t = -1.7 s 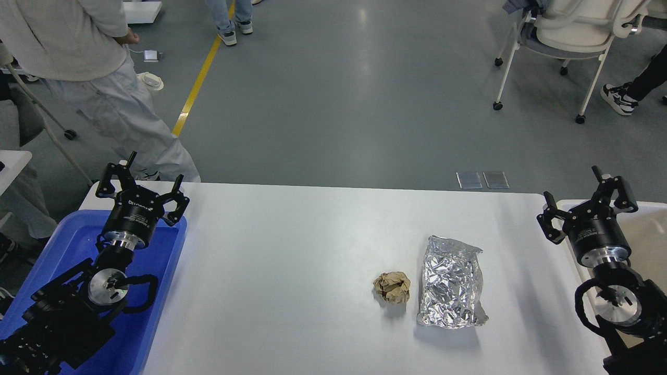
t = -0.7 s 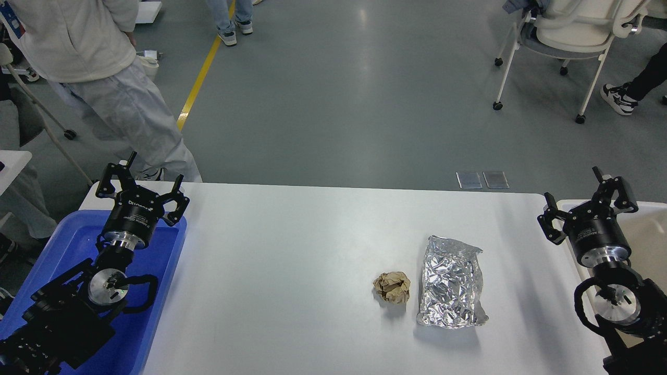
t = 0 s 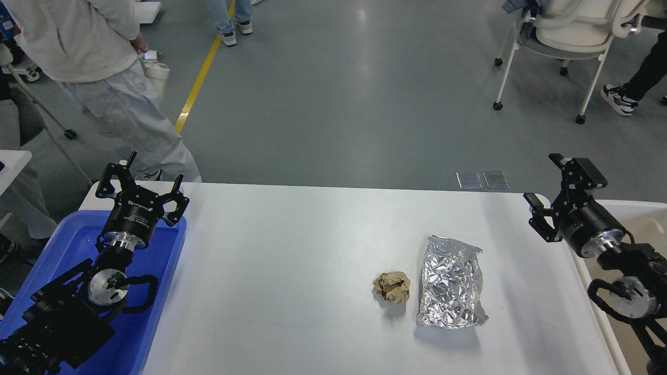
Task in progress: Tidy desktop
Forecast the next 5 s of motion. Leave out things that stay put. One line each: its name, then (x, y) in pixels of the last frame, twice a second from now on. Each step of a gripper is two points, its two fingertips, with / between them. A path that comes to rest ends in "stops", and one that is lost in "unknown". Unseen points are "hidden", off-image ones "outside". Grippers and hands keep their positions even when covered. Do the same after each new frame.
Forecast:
crumpled aluminum foil tray: (451, 282) (451, 282) (451, 282) (451, 282) (451, 282) (453, 282) (457, 281) (460, 280) (482, 250) (513, 211) (538, 190)
robot's right gripper: (560, 151)/(535, 186) (515, 183)/(526, 211) (487, 252)/(517, 260) (464, 280)/(498, 279) (446, 296)/(479, 292) (463, 293)/(463, 293) (469, 292)/(469, 292) (478, 278)/(478, 278) (499, 246)/(499, 246) (533, 210)/(533, 210) (558, 189)/(558, 189)

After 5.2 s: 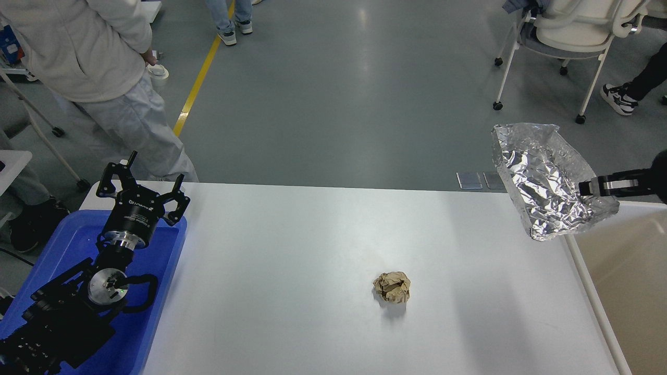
crumpled aluminum foil tray: (548, 180) (591, 168) (634, 156) (660, 195) (660, 238) (657, 263) (657, 279) (656, 283) (633, 294) hidden hidden
robot's right gripper: (567, 180)/(567, 180) (615, 167)/(615, 167) (666, 171)/(666, 171) outside outside outside outside outside outside outside outside

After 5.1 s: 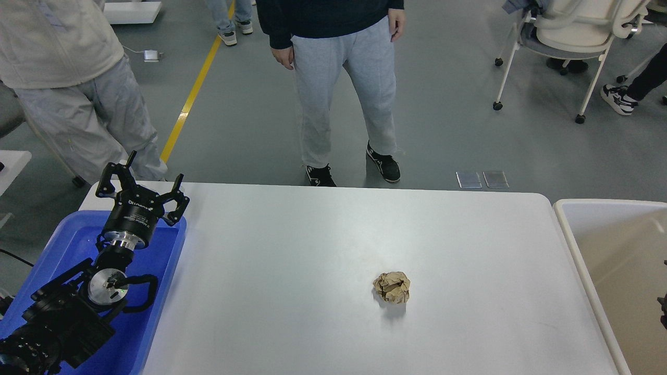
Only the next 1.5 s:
robot's right gripper: outside (642, 212)/(611, 243) (616, 173)/(567, 193) (596, 177)/(548, 195)

